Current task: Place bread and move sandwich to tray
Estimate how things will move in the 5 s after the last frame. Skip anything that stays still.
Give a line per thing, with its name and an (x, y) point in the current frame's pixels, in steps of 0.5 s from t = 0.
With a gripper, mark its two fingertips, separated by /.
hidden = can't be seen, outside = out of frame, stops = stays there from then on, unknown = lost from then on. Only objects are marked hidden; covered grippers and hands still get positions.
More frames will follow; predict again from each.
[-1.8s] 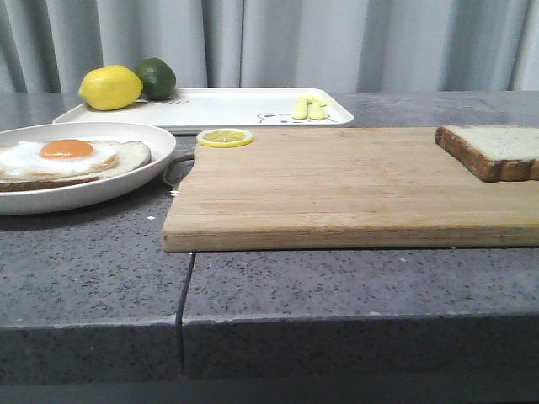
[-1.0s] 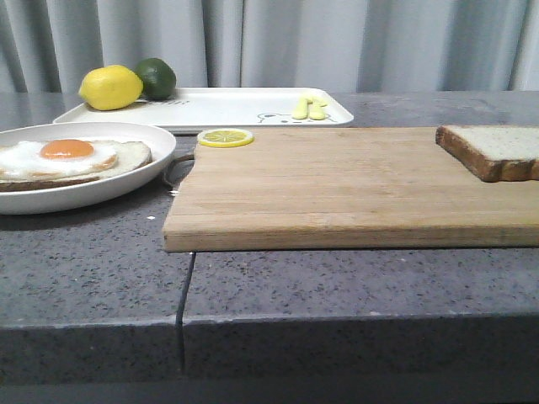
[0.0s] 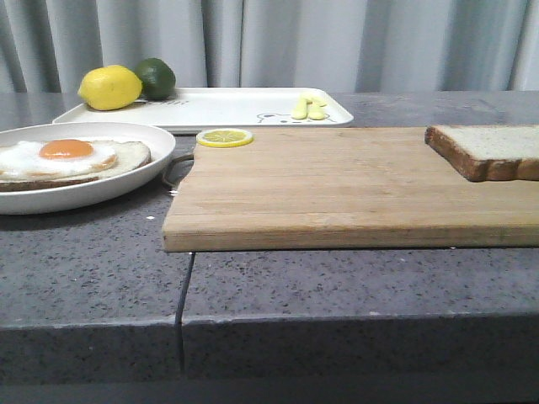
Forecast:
plain bread slice: (495, 151) (433, 61) (274, 9) (167, 37) (122, 81) (76, 125) (66, 137) (68, 143) stops
robot's right gripper: outside outside outside outside (115, 67)/(125, 81) (117, 109)/(128, 122) (99, 89)/(136, 136) (164, 28)/(192, 80) outside outside outside

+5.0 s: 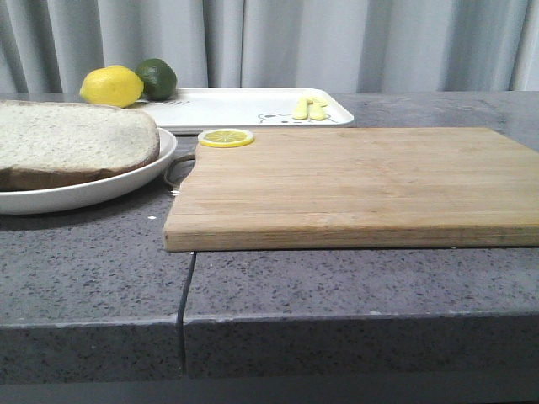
plain bread slice: (69, 144) (69, 144) (69, 144) (69, 144) (69, 144) (69, 144) (70, 143) (74, 122) (89, 48) (152, 57) (204, 69)
round white plate: (69, 168) (69, 168) (69, 168) (69, 168) (69, 168) (69, 168) (70, 167) (73, 146) (88, 77) (148, 82) (198, 90)
robot's left gripper: outside outside outside outside outside outside outside outside outside (68, 49)/(69, 47) (144, 93)/(145, 92)

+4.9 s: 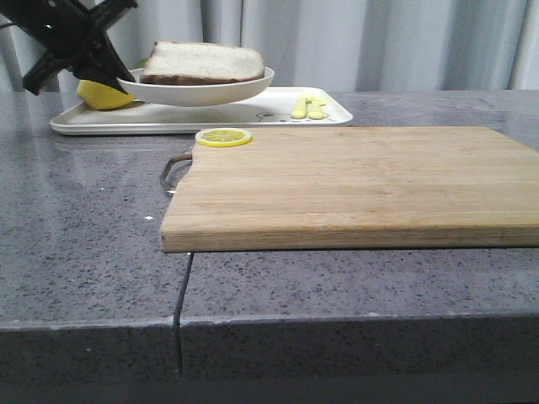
plain bread slice: (203, 65) (210, 87) (211, 84) (214, 88) stops
round white plate: (196, 87) (203, 104) (205, 102) stops
robot's left gripper: (138, 88)/(139, 87) (152, 112)/(153, 111) (155, 111)/(156, 110) (150, 114)/(169, 95) (123, 85)/(149, 64) outside outside outside outside outside outside

